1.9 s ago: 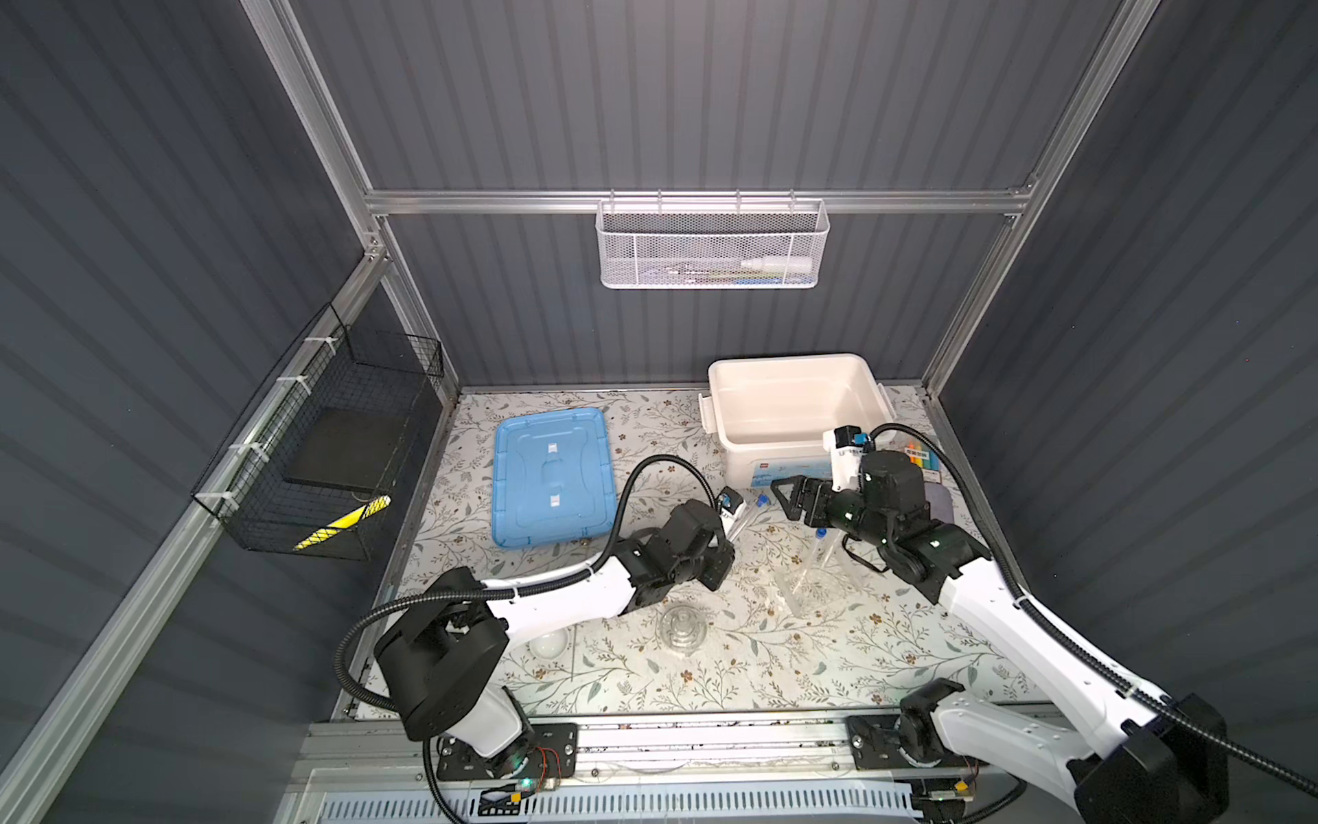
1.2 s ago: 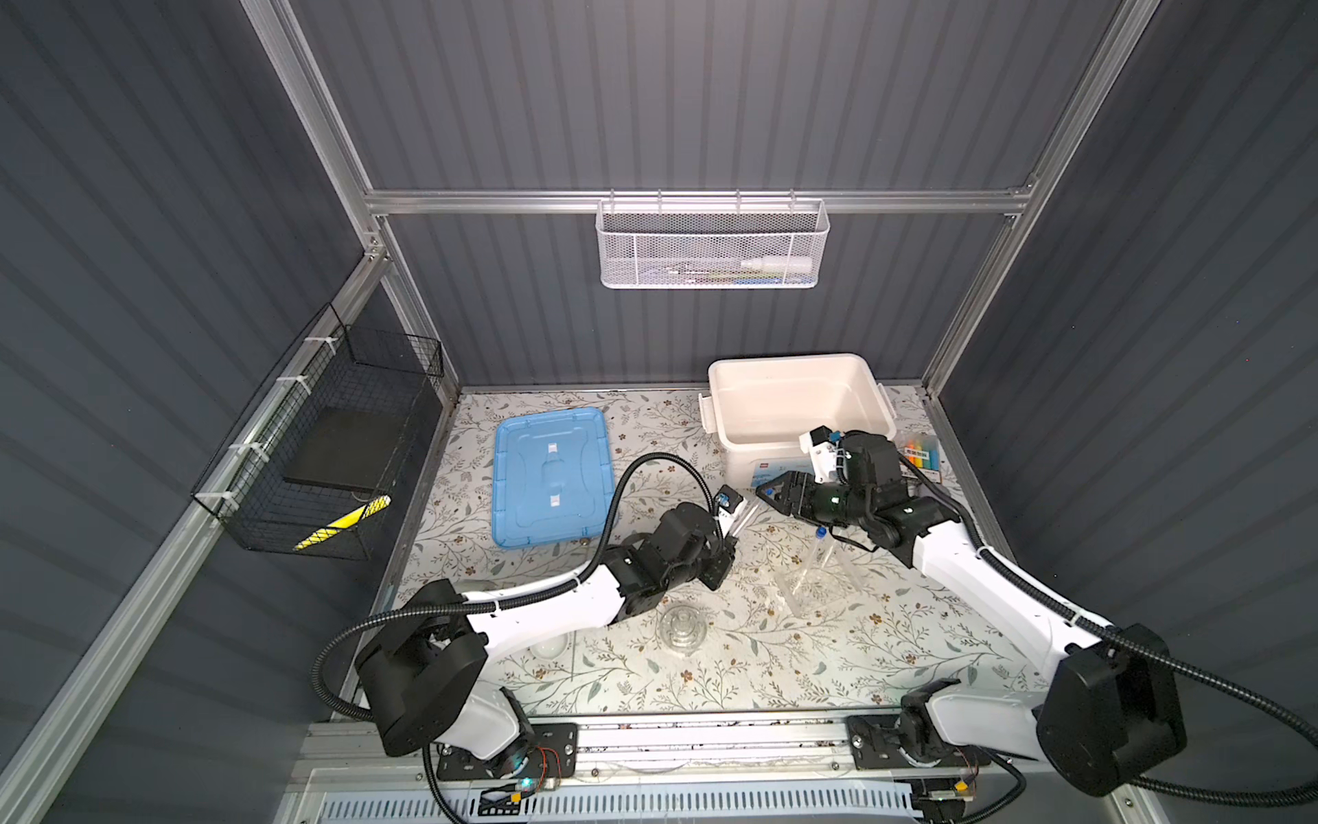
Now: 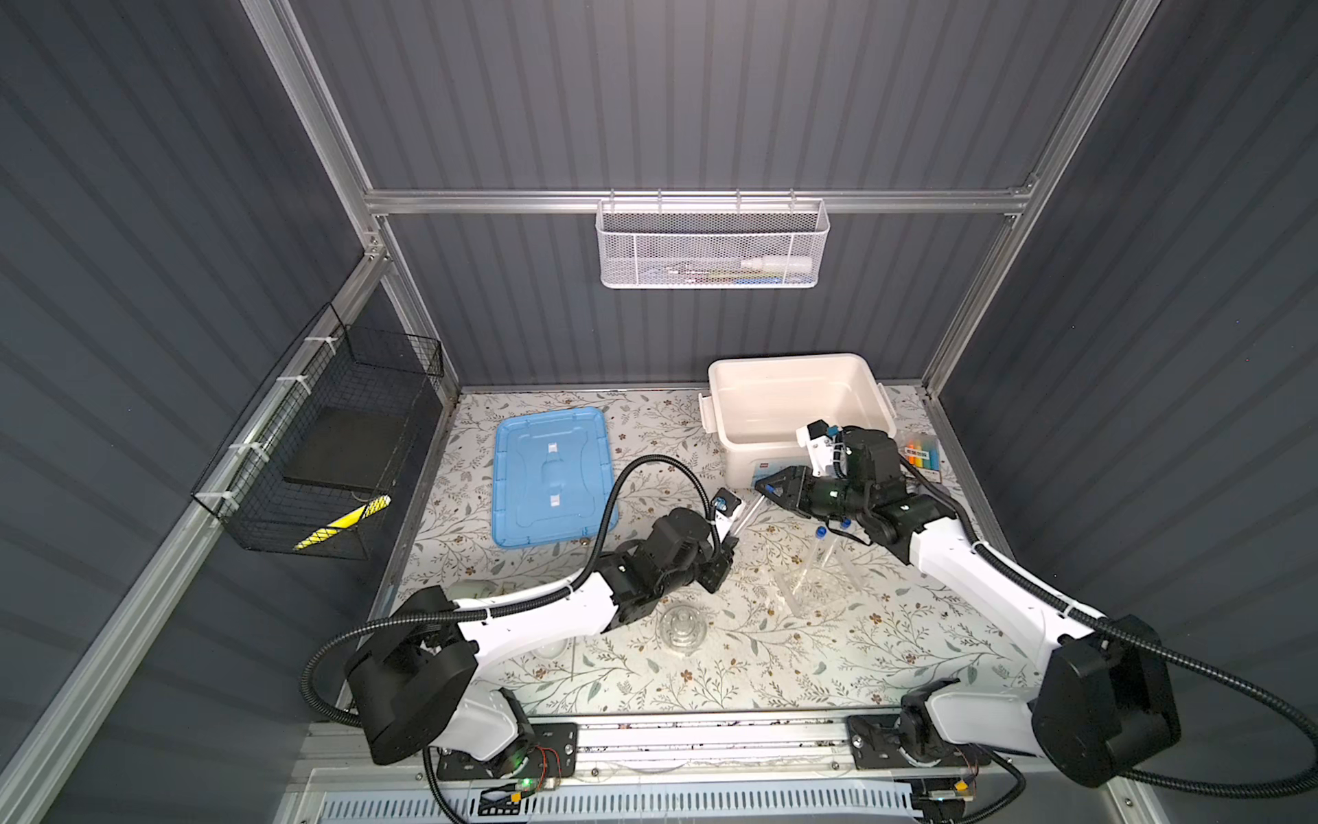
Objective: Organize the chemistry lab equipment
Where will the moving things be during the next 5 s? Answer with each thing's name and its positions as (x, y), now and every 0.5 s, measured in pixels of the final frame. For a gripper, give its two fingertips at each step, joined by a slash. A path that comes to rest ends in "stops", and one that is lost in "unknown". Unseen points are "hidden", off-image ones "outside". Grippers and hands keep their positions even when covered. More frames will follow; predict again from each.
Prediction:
blue-capped test tube: (748, 513) (748, 513) (776, 520) (799, 525) hidden hidden hidden hidden hidden hidden hidden
robot's left gripper: (731, 538)/(737, 543) (728, 534)/(738, 542) (690, 520)/(736, 549) (667, 516)/(718, 537) stops
robot's right gripper: (755, 485)/(763, 490) (757, 486)/(762, 489) (776, 484)/(781, 486) (783, 498)/(792, 497) (790, 511)/(800, 509) (792, 526)/(802, 523) (790, 525)/(800, 523) (792, 525)/(802, 523) (796, 525)/(805, 523) (799, 532)/(809, 529) (799, 535)/(809, 533)

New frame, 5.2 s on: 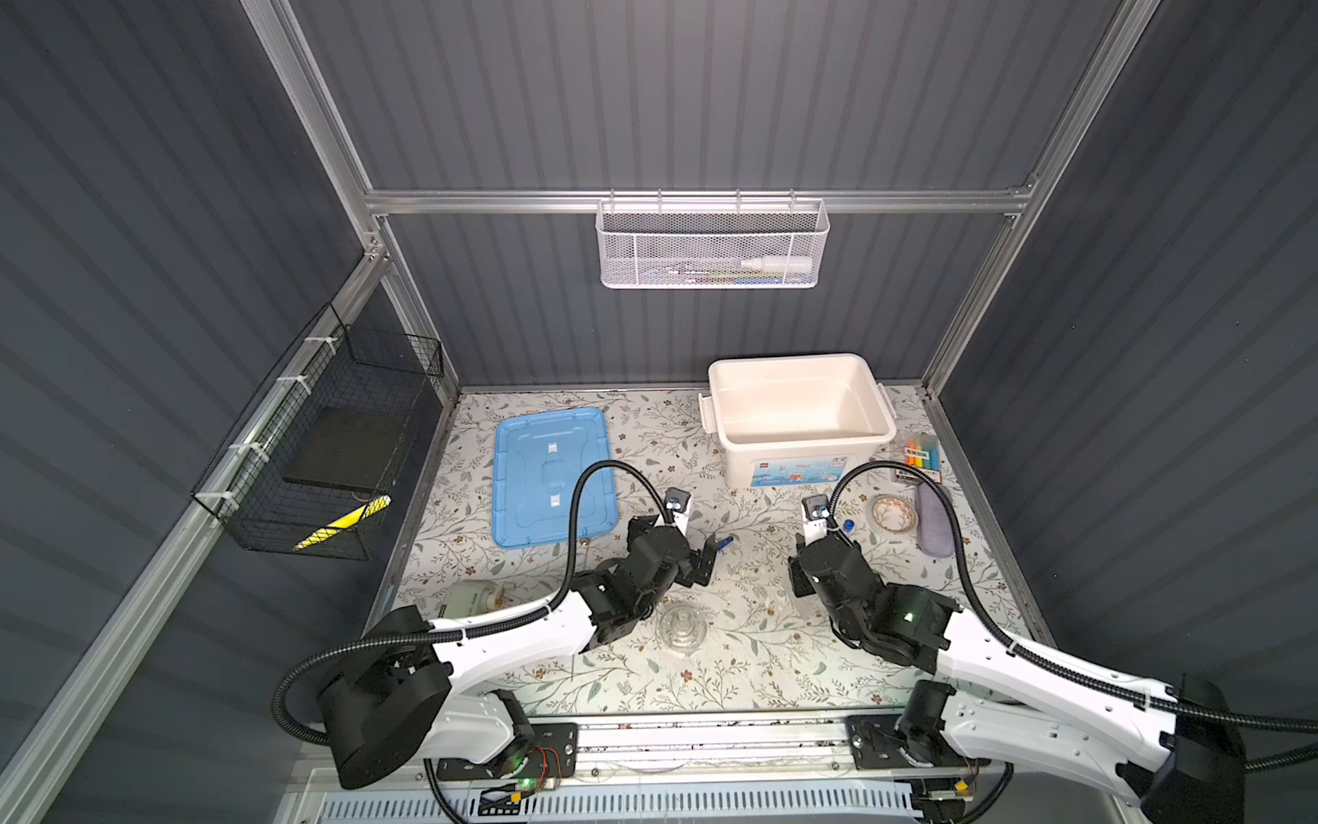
white plastic bin: (797, 418) (797, 418) (797, 418) (797, 418) (797, 418) (797, 418) (797, 418) (797, 419) (786, 423) (759, 429) (741, 435)
robot's left gripper: (662, 519)/(713, 538) (662, 519)/(713, 538) (657, 524)/(708, 543) (637, 517)/(690, 531) (628, 497)/(681, 507) (616, 479)/(668, 485) (693, 400)/(738, 405) (704, 417)/(736, 420) (707, 421)/(718, 421) (669, 427)/(678, 427) (651, 436)/(660, 435)
robot's right gripper: (798, 535)/(810, 533) (791, 535)/(822, 529) (776, 531)/(829, 519) (768, 515)/(826, 501) (809, 486)/(870, 486) (799, 470)/(856, 460) (817, 462)/(870, 455) (838, 456)/(889, 457) (841, 460)/(890, 464) (817, 470)/(862, 468) (799, 472)/(843, 463)

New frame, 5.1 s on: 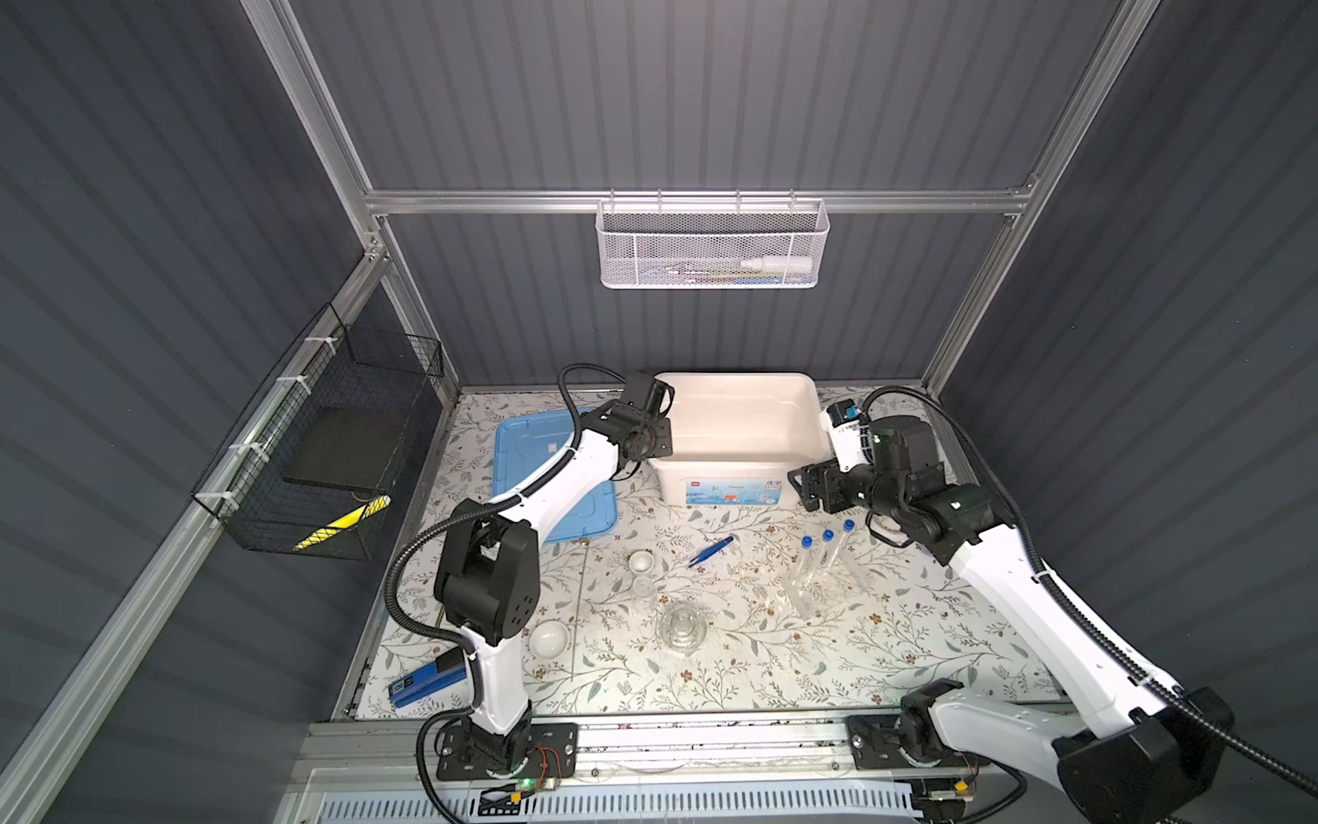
robot's left gripper: (646, 438)/(656, 438) (630, 449)/(640, 448) (601, 452)/(648, 445) (575, 456)/(627, 446) (572, 455)/(624, 445) stops
robot's right gripper: (790, 476)/(833, 463) (746, 526)/(775, 496) (700, 577)/(718, 537) (682, 619)/(693, 579) (676, 629)/(683, 598) (679, 636)/(686, 607) (680, 632)/(685, 610) (681, 631)/(686, 608) (681, 625)/(685, 611) stops

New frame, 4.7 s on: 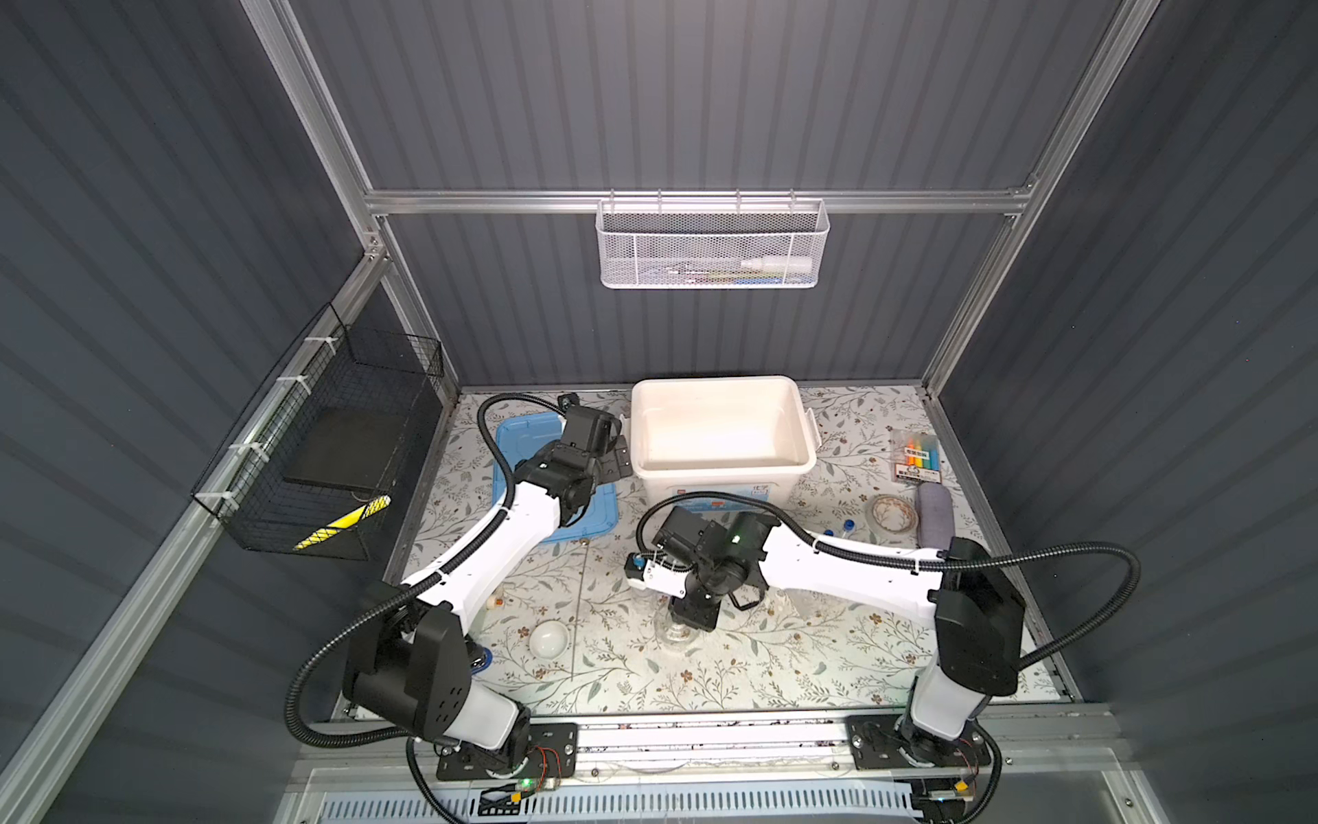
clear glass flask: (678, 622) (676, 616) (674, 606) (669, 582) (680, 534) (695, 487) (702, 449) (706, 447) (710, 447) (710, 454) (706, 459)
robot's left gripper: (565, 463)/(616, 451) (565, 464)/(616, 451) (565, 466)/(616, 454) (572, 465)/(622, 452) (579, 461)/(629, 448) (592, 457)/(641, 446) (617, 458)/(658, 451) (638, 455)/(674, 449) (662, 459)/(698, 456) (638, 449)/(681, 445) (622, 461)/(667, 456)
robot's right gripper: (677, 621)/(680, 607) (675, 616)/(679, 603) (675, 608)/(679, 594) (673, 582)/(678, 568) (685, 544)/(690, 530) (705, 486)/(711, 473) (708, 450)/(716, 439) (710, 442)/(718, 433) (712, 443)/(720, 434) (704, 453)/(712, 445) (694, 461)/(702, 454)

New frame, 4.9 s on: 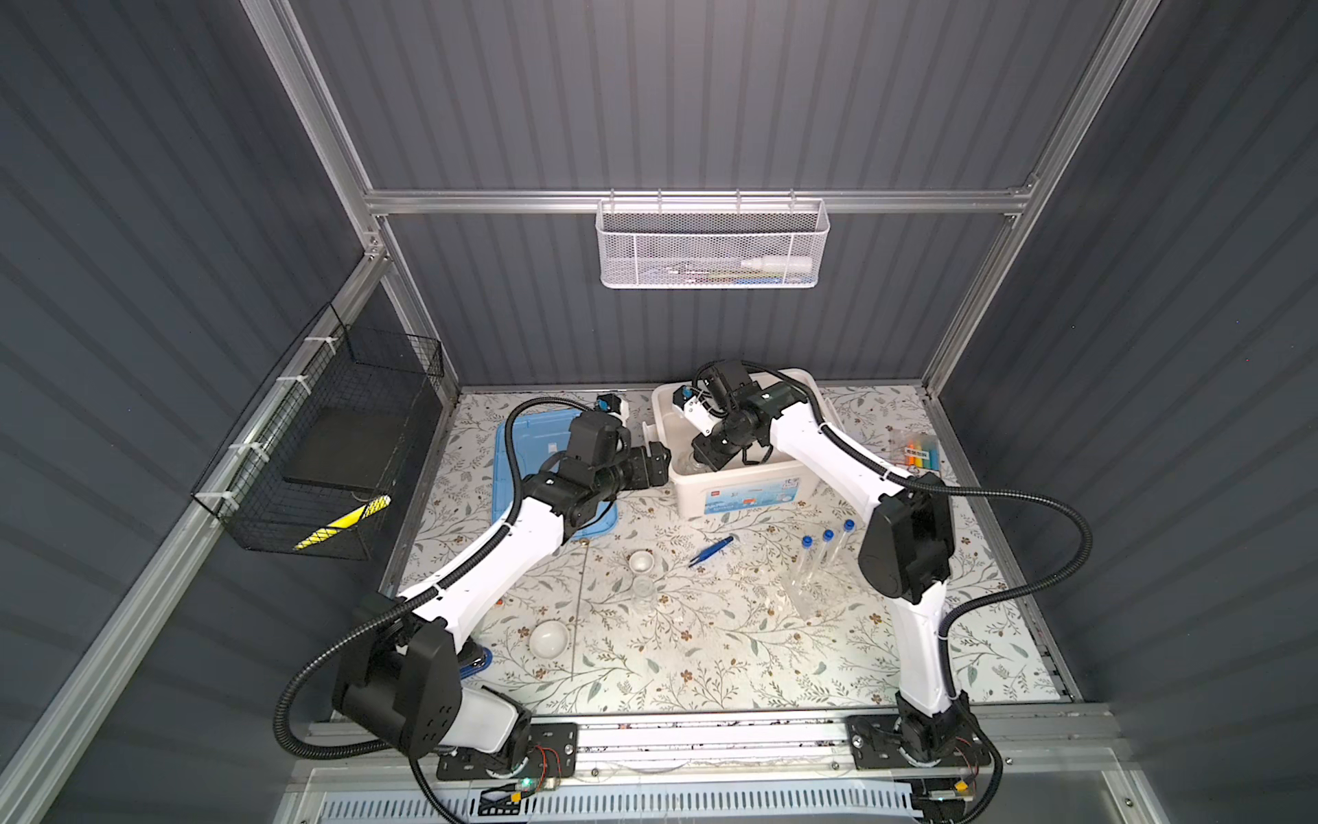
robot's left gripper: (624, 459)/(669, 454) (617, 463)/(663, 459) (617, 464)/(663, 459) (617, 465)/(663, 461) (614, 468)/(660, 466) (600, 490)/(650, 489) (588, 541)/(641, 535) (616, 567)/(666, 564) (618, 583)/(658, 579) (625, 586)/(656, 583) (629, 589)/(655, 587)
robot's right gripper: (696, 459)/(704, 452) (691, 466)/(700, 460) (691, 476)/(700, 471) (688, 480)/(700, 474) (677, 477)/(700, 466) (677, 455)/(719, 440) (695, 459)/(739, 444) (711, 458)/(756, 442) (716, 455)/(762, 439) (722, 458)/(768, 443) (725, 461)/(771, 446)

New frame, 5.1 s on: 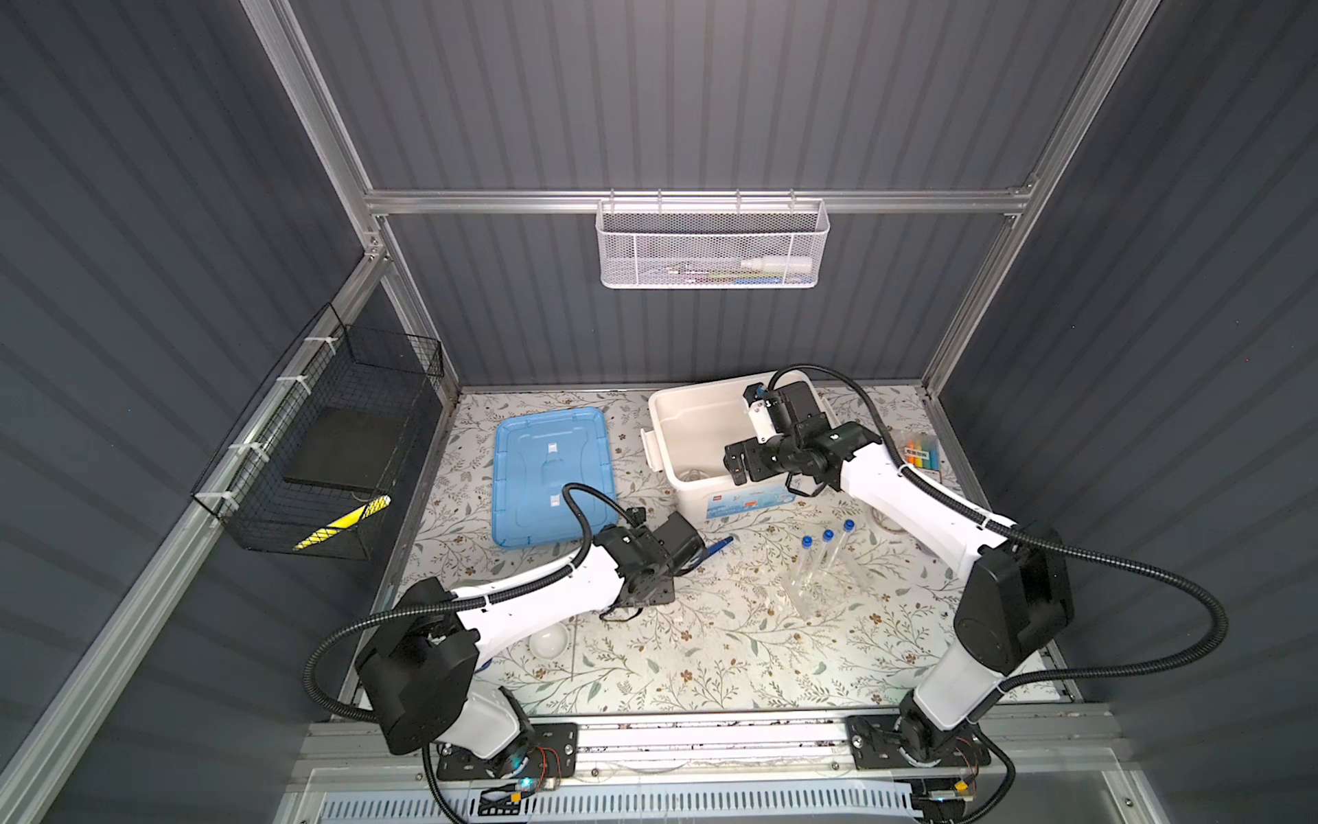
robot's left gripper: (629, 588)/(655, 586) (632, 586)/(654, 585) (635, 586)/(653, 585) (640, 574)/(659, 573) (649, 544)/(667, 545) (654, 524)/(671, 524) (658, 471)/(677, 472) (676, 417)/(693, 419) (685, 395)/(701, 398) stops
robot's right gripper: (726, 462)/(771, 447) (727, 463)/(773, 448) (728, 463)/(774, 449) (733, 463)/(780, 449) (744, 456)/(792, 445) (747, 455)/(795, 445) (759, 453)/(808, 444) (819, 434)/(865, 433) (814, 449)/(843, 451) (812, 451)/(835, 454) (807, 460)/(829, 463)

